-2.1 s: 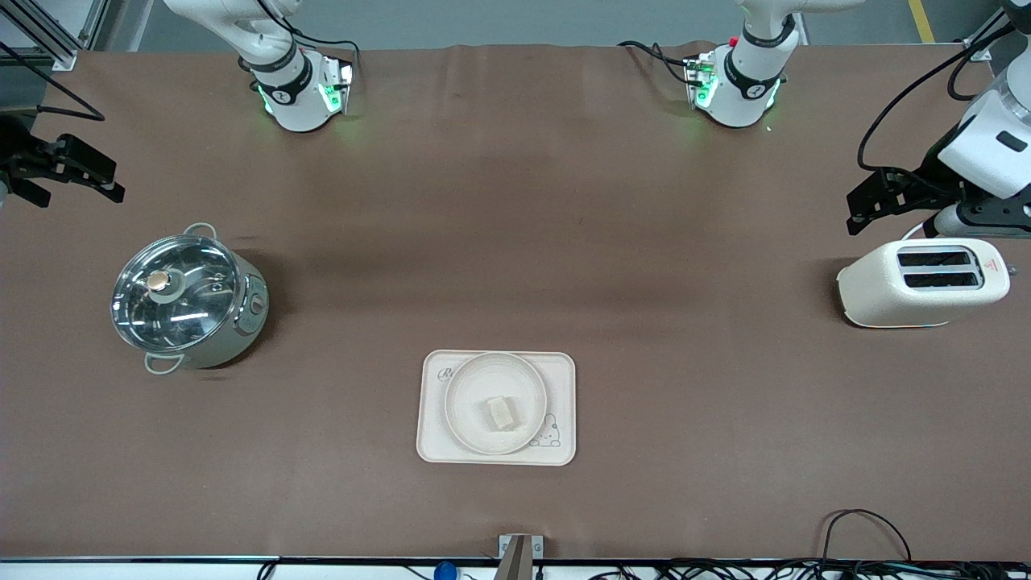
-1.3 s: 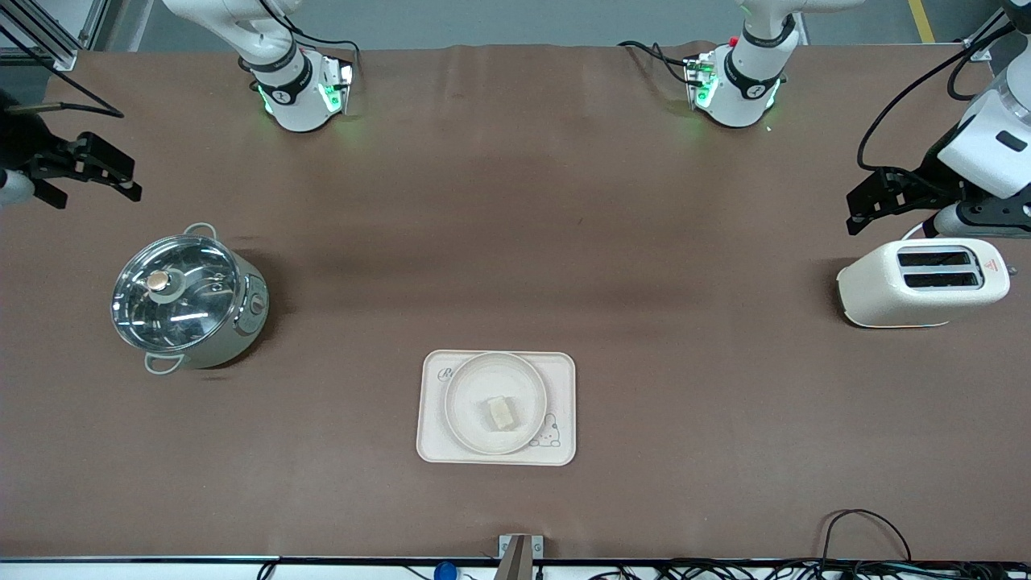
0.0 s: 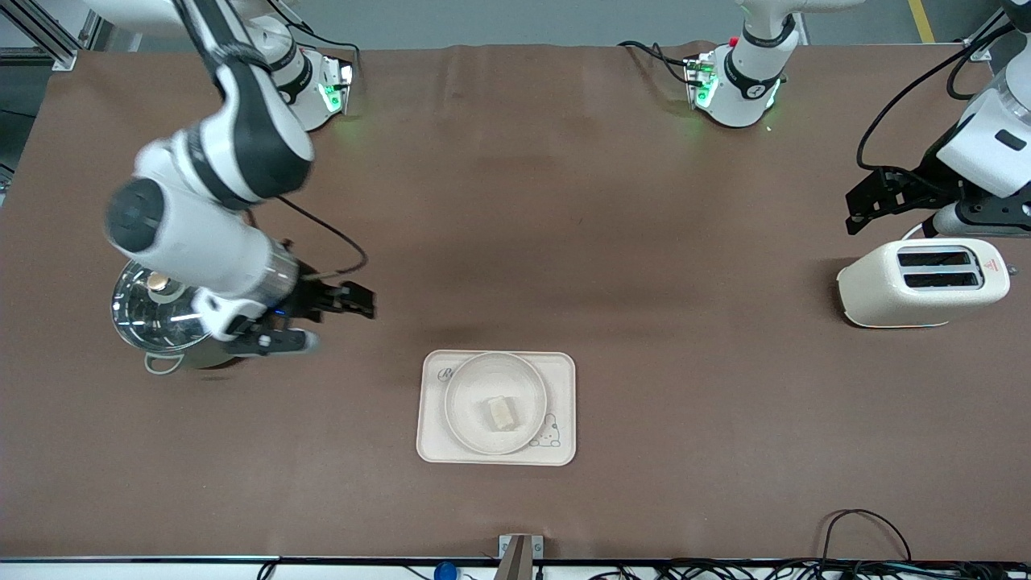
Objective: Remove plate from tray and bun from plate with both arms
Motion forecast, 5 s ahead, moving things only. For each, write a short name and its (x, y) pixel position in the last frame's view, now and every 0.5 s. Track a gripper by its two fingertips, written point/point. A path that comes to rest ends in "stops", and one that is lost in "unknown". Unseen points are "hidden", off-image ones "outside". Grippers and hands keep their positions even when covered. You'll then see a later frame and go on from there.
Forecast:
round cream plate: (496, 403) (496, 403) (496, 403) (496, 403) (498, 403) (505, 387) (515, 337) (510, 302) (506, 288) stops
small pale bun: (501, 414) (501, 414) (501, 414) (501, 414) (503, 415) (512, 399) (527, 352) (517, 313) (514, 296) stops
robot's left gripper: (852, 229)/(921, 232) (853, 229)/(922, 232) (853, 229)/(922, 232) (853, 229)/(923, 232) (853, 229)/(923, 232) (853, 229)/(923, 232) (853, 229)/(923, 232) (853, 229)/(923, 232) (840, 223)/(909, 226) (670, 245)/(728, 238) (530, 308)/(575, 295)
robot's right gripper: (320, 317)/(370, 313) (411, 350)/(454, 352) (422, 387)/(460, 391) (435, 401)/(465, 402) (449, 402)/(456, 402) (455, 402)/(457, 402) (470, 344)/(472, 344) (465, 297)/(467, 297) (442, 292)/(462, 288) (313, 272)/(357, 267) (122, 246)/(174, 243)

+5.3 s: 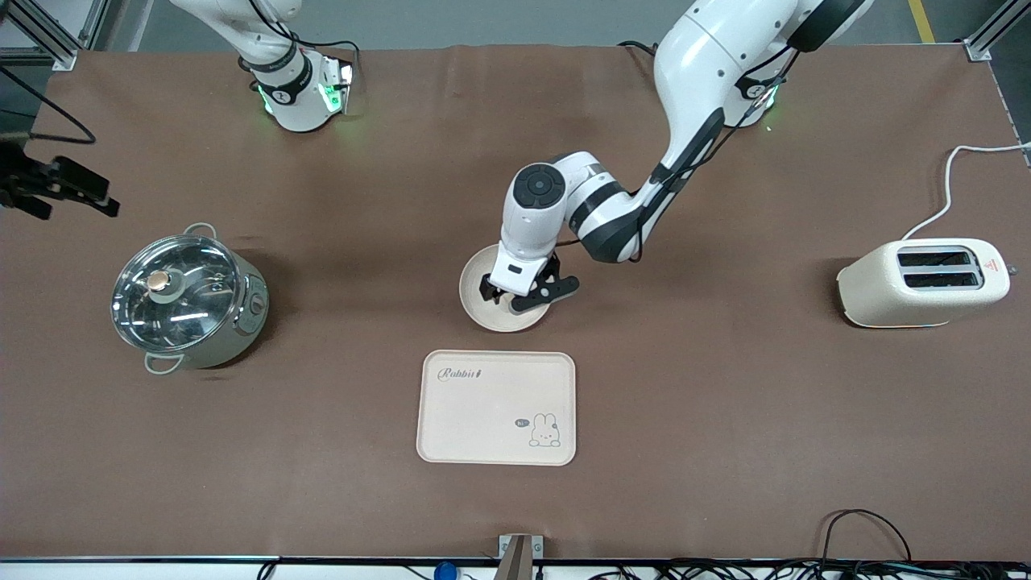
small pale bun: (514, 295) hidden hidden hidden (709, 340) (700, 331) (696, 330) (717, 342) stops
robot's left gripper: (496, 299)/(535, 284) (494, 297)/(531, 281) (503, 298)/(517, 292) (562, 306)/(566, 305) (697, 335)/(701, 335) (695, 323)/(712, 324) (689, 324)/(732, 326) (691, 328)/(735, 330) (700, 320)/(753, 321) (817, 245)/(881, 241) (840, 200)/(909, 200)

